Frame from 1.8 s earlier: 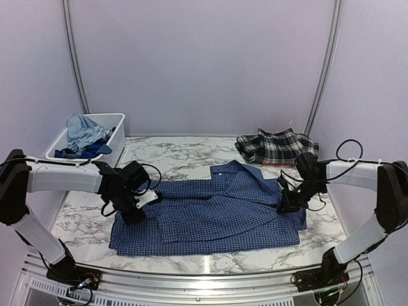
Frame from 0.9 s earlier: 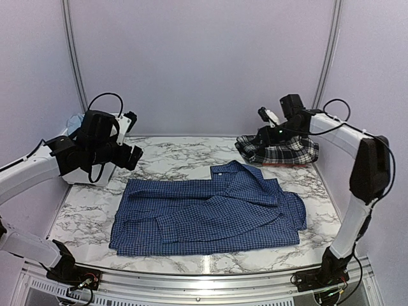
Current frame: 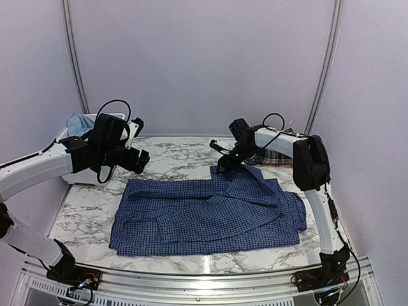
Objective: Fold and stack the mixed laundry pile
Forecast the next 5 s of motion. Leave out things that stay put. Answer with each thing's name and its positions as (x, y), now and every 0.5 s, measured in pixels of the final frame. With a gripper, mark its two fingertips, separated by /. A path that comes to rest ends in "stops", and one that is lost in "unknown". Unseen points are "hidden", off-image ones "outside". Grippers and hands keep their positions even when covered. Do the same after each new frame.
robot's left gripper: (126, 148)/(148, 159) (122, 147)/(145, 157) (145, 133)/(167, 138) (193, 143)/(209, 148) (220, 142)/(232, 149) (231, 147)/(231, 147) (237, 221)/(237, 221) (231, 252)/(231, 252) (213, 189)/(213, 189) (163, 190)/(163, 190) (152, 194)/(155, 194)
robot's right gripper: (218, 173)/(224, 168) (220, 170)/(220, 170) (227, 113)/(227, 113) (233, 142)/(233, 142) (233, 136)/(233, 136) (240, 134)/(246, 131) (279, 113)/(291, 112) (246, 173)/(252, 173) (244, 181)/(250, 181) (256, 196)/(264, 197) (258, 171)/(267, 171)

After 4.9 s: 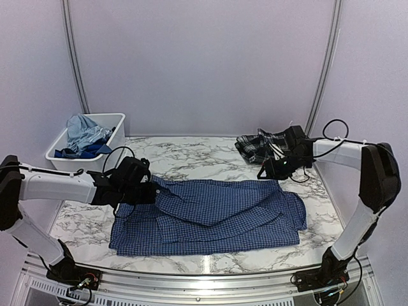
blue checked shirt: (207, 217) (207, 217) (193, 216) (180, 216) (173, 216) (170, 217) (167, 213) (197, 210) (198, 209) (204, 201) (205, 200)
robot's left gripper: (155, 194)/(155, 194) (146, 172)/(165, 174) (166, 195)/(178, 198) (138, 214)/(149, 214) (137, 195)/(151, 196) (143, 210)/(152, 211) (143, 212)/(151, 212) (169, 216)/(179, 215) (167, 210)/(175, 209) (177, 214)/(186, 213) (180, 222)/(189, 221)
robot's right gripper: (258, 178)/(266, 178) (244, 176)/(253, 176) (239, 209)/(247, 209) (210, 186)/(218, 186) (219, 180)/(228, 179) (216, 202)/(224, 201) (207, 176)/(213, 175) (225, 166)/(232, 166) (217, 202)/(224, 201) (227, 189)/(233, 190) (216, 218)/(224, 216)

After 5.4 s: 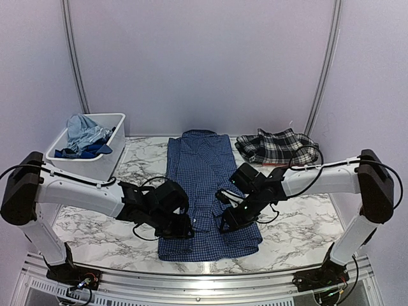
blue checked shirt: (205, 200) (205, 200) (205, 200) (205, 203) (205, 206) (205, 206) (205, 206) (205, 210) (205, 191) (205, 179) (205, 175)
robot's left gripper: (185, 237)/(194, 236) (187, 244)/(192, 244) (196, 239)/(196, 239) (204, 244)/(204, 244) (183, 225)/(204, 225) (154, 247)/(166, 243) (167, 257)/(170, 257) (178, 253)/(178, 253) (177, 207)/(177, 207) (180, 173)/(180, 173) (176, 173)/(176, 173)
robot's right gripper: (220, 232)/(229, 229) (221, 237)/(224, 236) (215, 231)/(215, 231) (216, 246)/(216, 246) (207, 225)/(216, 225) (247, 236)/(260, 239) (245, 246)/(251, 248) (240, 254)/(240, 254) (234, 202)/(234, 202) (233, 170)/(233, 170) (232, 168)/(233, 169)

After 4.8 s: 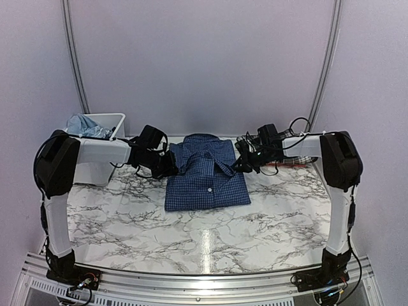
blue checked shirt: (205, 176) (205, 173) (205, 173) (204, 180) (204, 190) (204, 191) (204, 191) (204, 190) (202, 194) (200, 202) (200, 207)
robot's left gripper: (179, 172)/(179, 172) (168, 168)/(179, 162) (178, 173)/(189, 169) (187, 182)/(193, 179) (172, 203)/(182, 198) (187, 210)/(198, 206) (187, 220)/(196, 213) (188, 193)/(198, 185) (184, 199)/(193, 192) (167, 203)/(180, 198) (174, 225)/(185, 245)
robot's right gripper: (232, 168)/(232, 168) (230, 157)/(236, 163) (231, 164)/(235, 167) (223, 180)/(225, 182) (227, 206)/(231, 208) (209, 205)/(213, 209) (214, 224)/(218, 228) (215, 198)/(219, 201) (218, 208)/(221, 210) (218, 220)/(223, 222) (197, 186)/(201, 188)

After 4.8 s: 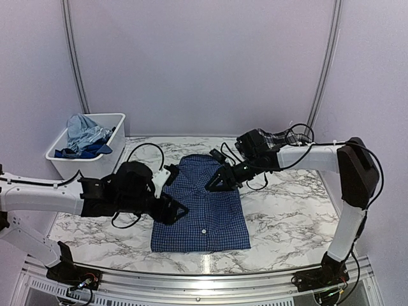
blue checked shirt: (200, 207) (200, 207) (200, 207) (205, 220) (207, 228) (206, 230) (204, 229) (203, 226) (202, 225) (202, 225) (201, 222)
robot's left gripper: (171, 200)/(188, 211) (179, 239)/(184, 258) (186, 240)/(187, 244) (187, 236)/(187, 236) (187, 234)/(187, 234) (187, 219)/(188, 219) (189, 203)/(189, 203) (189, 197)/(191, 201) (162, 176)/(176, 182) (161, 196)/(172, 196) (165, 195)/(166, 194)
robot's right gripper: (206, 189)/(210, 191) (194, 193)/(198, 194) (195, 202)/(198, 202) (195, 216)/(197, 216) (196, 246)/(199, 245) (200, 179)/(204, 179) (202, 201)/(204, 201) (208, 189)/(213, 190) (238, 175)/(246, 176) (235, 194)/(241, 194) (234, 197)/(234, 197)

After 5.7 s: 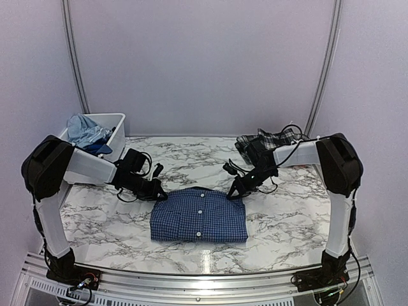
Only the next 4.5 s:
blue checked shirt: (199, 216) (199, 209) (208, 208) stops
robot's left gripper: (166, 198)/(166, 198) (168, 176)/(168, 176) (170, 188)/(174, 188) (140, 135)/(161, 135) (169, 176)/(185, 171) (183, 191)/(196, 183) (193, 190)/(206, 185) (184, 225)/(196, 218) (189, 188)/(208, 195) (242, 219)/(246, 231)
robot's right gripper: (229, 198)/(229, 198) (233, 186)/(233, 186) (237, 192)/(237, 192) (239, 138)/(256, 135) (224, 172)/(233, 180) (229, 181)/(235, 190) (221, 175)/(224, 184) (228, 217)/(231, 228) (245, 189)/(248, 199) (263, 186)/(268, 199)

